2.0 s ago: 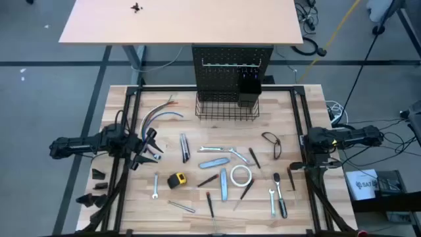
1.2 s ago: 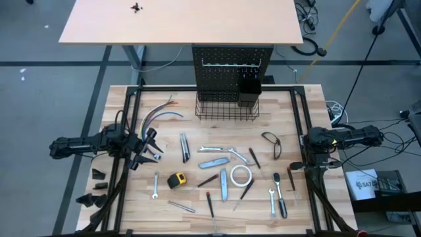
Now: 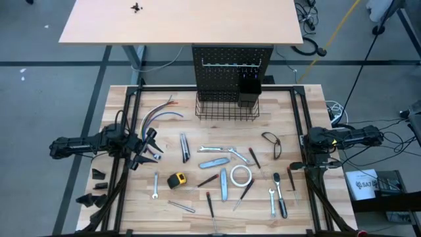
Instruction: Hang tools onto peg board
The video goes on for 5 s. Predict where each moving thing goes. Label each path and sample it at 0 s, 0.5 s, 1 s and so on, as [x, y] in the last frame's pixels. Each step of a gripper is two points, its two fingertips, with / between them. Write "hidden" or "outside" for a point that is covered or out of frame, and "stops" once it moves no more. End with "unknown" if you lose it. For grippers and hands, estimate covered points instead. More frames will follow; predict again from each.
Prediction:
robot's left gripper: [163, 154]/[157, 163] [163, 154]/[157, 163] [163, 154]/[157, 163] [167, 139]/[165, 149] [166, 133]/[165, 142] [160, 123]/[159, 133] [162, 111]/[161, 122] [162, 105]/[159, 116] [171, 105]/[168, 116] [180, 112]/[179, 123] [180, 127]/[180, 136]
robot's right gripper: [320, 189]/[320, 189] [313, 188]/[312, 188] [304, 186]/[303, 186] [291, 181]/[290, 180] [271, 158]/[271, 157] [274, 136]/[274, 136] [290, 125]/[289, 125] [288, 111]/[287, 110] [267, 111]/[267, 110] [250, 129]/[250, 125] [254, 146]/[256, 139]

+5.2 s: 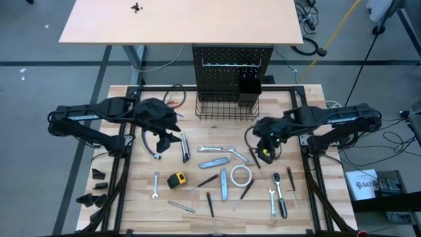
black screwdriver with red cap: [257, 161] [257, 161] [257, 161] [257, 161] [257, 161] [255, 162] [248, 156] [234, 139] [224, 128] [219, 127] [213, 127]
robot's left gripper: [180, 132]/[181, 141] [176, 138]/[177, 149] [174, 139]/[176, 147] [179, 139]/[181, 147] [179, 139]/[181, 147] [179, 139]/[181, 148] [185, 138]/[186, 146] [187, 127]/[186, 136] [190, 117]/[190, 127] [206, 118]/[207, 129] [207, 111]/[208, 122]
robot's right gripper: [256, 152]/[258, 147] [253, 156]/[256, 151] [252, 156]/[257, 152] [252, 158]/[256, 154] [254, 164]/[258, 160] [255, 167]/[256, 166] [253, 161]/[254, 161] [234, 143]/[235, 142] [222, 126]/[222, 126] [212, 126]/[212, 125] [209, 128]/[209, 127]

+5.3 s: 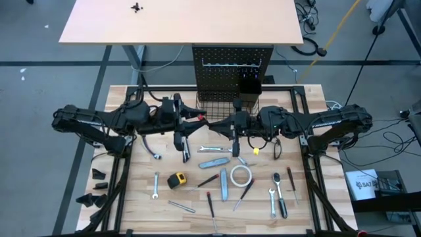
black screwdriver with red cap: [210, 126] [208, 124] [197, 116] [200, 102] [229, 83] [245, 69] [242, 64] stops
robot's left gripper: [207, 112]/[208, 120] [206, 115]/[207, 117] [195, 106]/[196, 108] [189, 91]/[190, 93] [235, 67]/[236, 68] [244, 58]/[245, 60] [241, 54]/[243, 55] [244, 54]/[245, 56] stops
robot's right gripper: [209, 127]/[209, 126] [209, 126]/[209, 122] [216, 123]/[217, 115] [251, 116]/[254, 110] [276, 112]/[280, 106] [272, 117]/[274, 111] [262, 111]/[265, 106] [264, 103]/[268, 98] stops

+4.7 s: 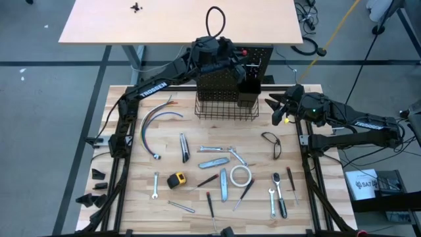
robot's left gripper: [246, 54]/[247, 56] [246, 56]/[247, 58] [244, 54]/[245, 55] [244, 56]/[246, 58] [243, 55]/[245, 56] [241, 53]/[245, 55] [242, 54]/[246, 57] [245, 67]/[248, 71] [222, 88]/[222, 88] [177, 102]/[177, 102] [177, 102]/[177, 102]
robot's right gripper: [265, 99]/[269, 95] [265, 100]/[269, 95] [264, 101]/[268, 97] [266, 99]/[270, 95] [268, 96]/[272, 92] [268, 96]/[272, 92] [268, 96]/[272, 92] [270, 96]/[274, 92] [262, 109]/[264, 104] [254, 112]/[256, 107] [270, 99]/[275, 96]

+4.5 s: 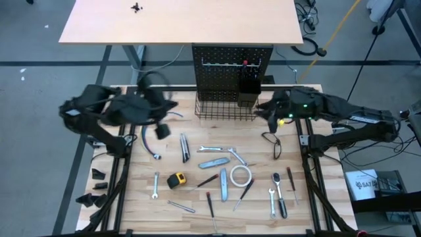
robot's left gripper: [177, 102]/[177, 102] [177, 102]/[177, 102] [187, 82]/[187, 82] [190, 70]/[190, 73] [191, 62]/[193, 68] [192, 67]/[193, 74] [194, 66]/[195, 72] [199, 68]/[199, 74] [200, 71]/[200, 75] stops
robot's right gripper: [254, 112]/[256, 107] [270, 99]/[275, 96] [275, 87]/[277, 86] [271, 88]/[274, 85] [272, 92]/[277, 86] [274, 91]/[278, 84] [271, 95]/[274, 88] [270, 93]/[272, 86] [264, 87]/[266, 79] [258, 86]/[260, 79] [257, 86]/[258, 83]

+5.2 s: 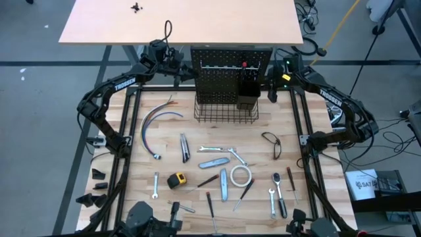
black screwdriver with red cap: [243, 74] [240, 80] [237, 85] [233, 87] stops
black pegboard with wire basket: [229, 83] [225, 90] [222, 93] [218, 95] stops
robot's left gripper: [200, 75]/[199, 78] [195, 85]/[195, 87] [192, 90]/[192, 93] [192, 89]/[192, 95] [188, 87]/[187, 93] [178, 87]/[178, 94] [172, 105]/[172, 113] [174, 134]/[172, 142] [184, 155]/[182, 165] [208, 172]/[210, 181] [208, 174]/[210, 183]
robot's right gripper: [257, 87]/[257, 84] [253, 92]/[253, 89] [249, 98]/[249, 95] [249, 101]/[250, 96] [252, 99]/[253, 93] [255, 98]/[257, 92] [261, 109]/[263, 103] [250, 132]/[249, 126] [238, 168]/[236, 161] [251, 178]/[249, 171] [246, 170]/[246, 162]

